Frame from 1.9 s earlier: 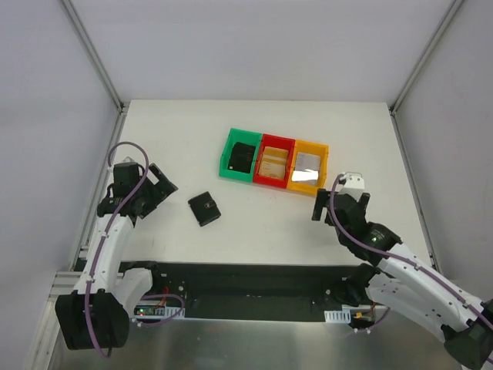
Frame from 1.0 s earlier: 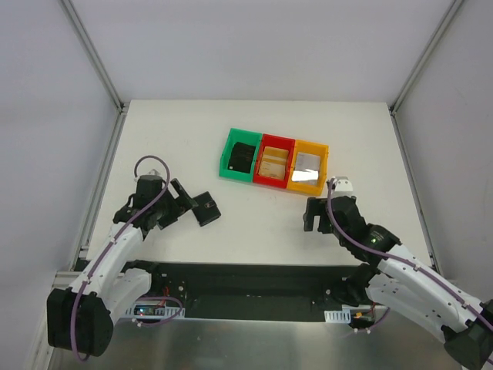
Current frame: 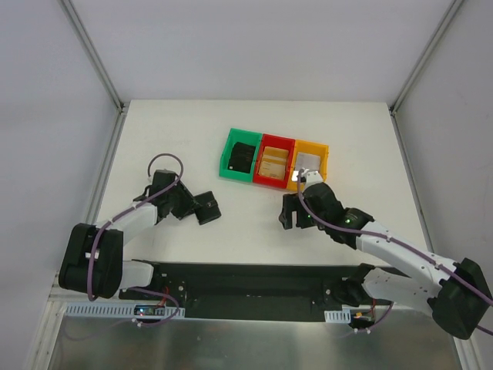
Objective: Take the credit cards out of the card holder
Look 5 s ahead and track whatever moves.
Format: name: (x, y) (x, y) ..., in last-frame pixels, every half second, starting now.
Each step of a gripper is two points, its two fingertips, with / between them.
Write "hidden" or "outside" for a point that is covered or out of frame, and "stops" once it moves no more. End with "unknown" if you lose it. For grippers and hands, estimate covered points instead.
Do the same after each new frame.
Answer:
black card holder: (206, 208) (226, 218) (242, 226) (248, 227) (248, 227) (247, 227) (253, 228) (256, 226) (253, 216) stops
robot's left gripper: (195, 209)/(201, 204) (215, 217)/(220, 214) (234, 225)/(239, 223) (237, 224)/(245, 220) (236, 224)/(241, 222) (235, 226)/(240, 224) (232, 230)/(242, 227) (234, 218)/(244, 217) (242, 215)/(249, 218) (246, 212)/(250, 216) (247, 211)/(249, 215)
robot's right gripper: (280, 218)/(301, 213) (275, 218)/(295, 214) (269, 228)/(287, 226) (258, 228)/(272, 227) (253, 227)/(265, 226) (255, 232)/(258, 232) (260, 234)/(260, 234) (264, 229)/(264, 229) (260, 219)/(260, 219) stops

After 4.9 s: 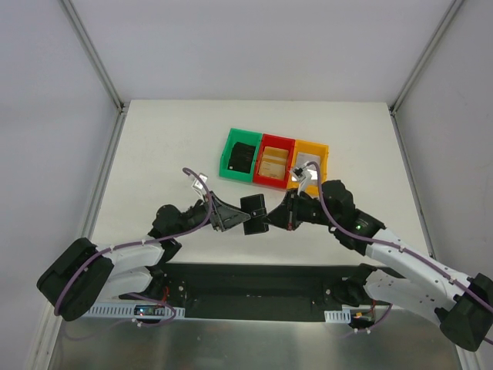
black card holder: (254, 214) (256, 215) (257, 214) (259, 217) (259, 217) (257, 215) (255, 211) (253, 211) (253, 206) (251, 202) (249, 200)
robot's left gripper: (247, 211)/(249, 215) (249, 215)/(251, 217) (250, 217)/(250, 217) (248, 214)/(250, 217) (247, 208)/(248, 208) (249, 195)/(246, 196) (251, 197)/(246, 200) (251, 200)/(249, 202) (249, 200)/(248, 201) (250, 186)/(252, 187) (244, 185)/(247, 185)
robot's right gripper: (262, 219)/(262, 219) (260, 219)/(260, 219) (262, 220)/(262, 220) (262, 220)/(262, 220) (264, 222)/(264, 222) (265, 219)/(265, 219) (264, 217)/(264, 217) (264, 217)/(264, 217) (277, 211)/(284, 204) (279, 200)/(294, 191) (259, 200)/(271, 191)

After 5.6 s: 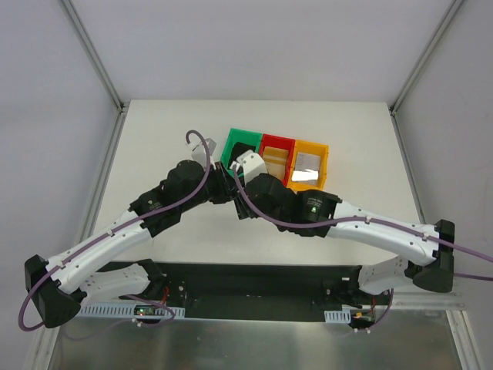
black card holder: (246, 198) (245, 198) (245, 197) (245, 197) (245, 197) (245, 197) (245, 197) (245, 196) (250, 204) (255, 214) (260, 223)
robot's left gripper: (244, 187)/(246, 187) (243, 187)/(245, 187) (242, 188)/(244, 187) (240, 188)/(243, 188) (240, 188)/(242, 187) (241, 187)/(243, 186) (241, 186)/(244, 186) (241, 186)/(243, 186) (252, 196)/(254, 196) (257, 202)/(258, 203) (261, 210)/(261, 212)
robot's right gripper: (246, 197)/(256, 190) (247, 195)/(256, 189) (247, 194)/(254, 189) (246, 194)/(251, 191) (248, 192)/(248, 192) (252, 193)/(252, 193) (256, 194)/(256, 194) (267, 195)/(267, 195) (278, 196)/(292, 190) (270, 210)/(282, 203) (280, 211)/(292, 204)

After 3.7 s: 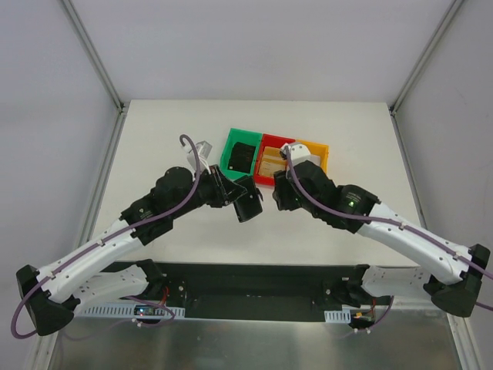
black card holder: (247, 199) (252, 209) (257, 218) (263, 228) (261, 226) (259, 226) (258, 228) (256, 229) (253, 228) (255, 227) (260, 224)
robot's left gripper: (244, 189)/(246, 189) (254, 202)/(256, 203) (258, 204)/(259, 205) (264, 217)/(263, 219) (261, 213)/(260, 214) (260, 214)/(259, 216) (260, 215)/(259, 216) (261, 216)/(259, 218) (264, 206)/(259, 213) (262, 205)/(258, 210) (259, 203)/(254, 211)
robot's right gripper: (274, 194)/(284, 191) (274, 202)/(287, 194) (272, 211)/(284, 204) (284, 214)/(294, 206) (283, 216)/(292, 206) (273, 215)/(281, 206) (268, 219)/(274, 211) (265, 222)/(265, 222) stops

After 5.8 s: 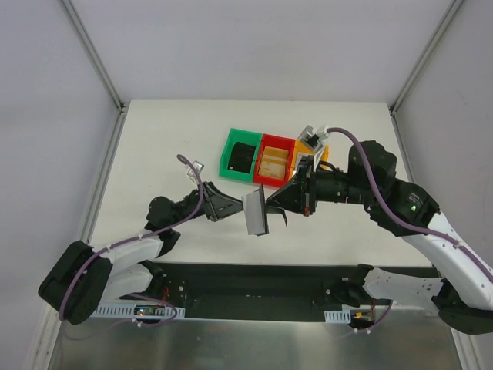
black card holder: (257, 211) (255, 214) (253, 217) (255, 223) (260, 229) (255, 229) (256, 207) (248, 204) (246, 200) (250, 198) (255, 195)
robot's left gripper: (245, 201)/(244, 204) (248, 191)/(242, 197) (262, 195)/(253, 203) (261, 204)/(258, 207) (258, 208)/(258, 208) (253, 211)/(252, 212) (257, 181)/(257, 181) (247, 184)/(248, 185) (247, 180)/(248, 180) stops
robot's right gripper: (266, 201)/(266, 201) (266, 203)/(266, 203) (264, 204)/(264, 204) (267, 206)/(267, 206) (267, 208)/(268, 206) (267, 213)/(274, 202) (271, 206)/(288, 193) (259, 199)/(282, 184) (245, 199)/(269, 185) (249, 194)/(269, 185) (260, 190)/(275, 184)

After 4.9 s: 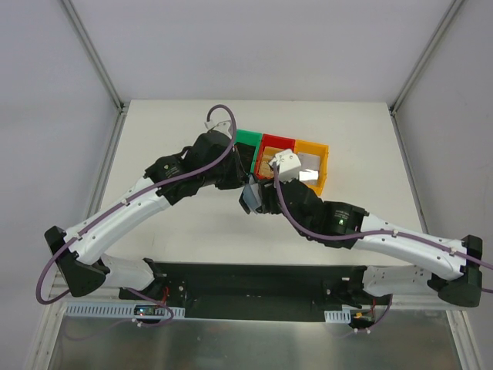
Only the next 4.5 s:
black card holder: (254, 195) (258, 194) (261, 195) (266, 192) (267, 196) stops
robot's left gripper: (249, 180)/(250, 180) (253, 181)/(254, 181) (256, 181)/(256, 181) (239, 177)/(257, 176) (216, 174)/(230, 179) (223, 177)/(227, 199) (234, 183)/(230, 207) (235, 187)/(232, 203) (232, 192)/(229, 200) (240, 192)/(239, 197)
robot's right gripper: (260, 190)/(276, 183) (262, 191)/(273, 186) (268, 189)/(268, 189) (275, 187)/(275, 187) (279, 194)/(279, 194) (276, 195)/(276, 195) (278, 194)/(278, 194) (275, 194)/(275, 194) stops

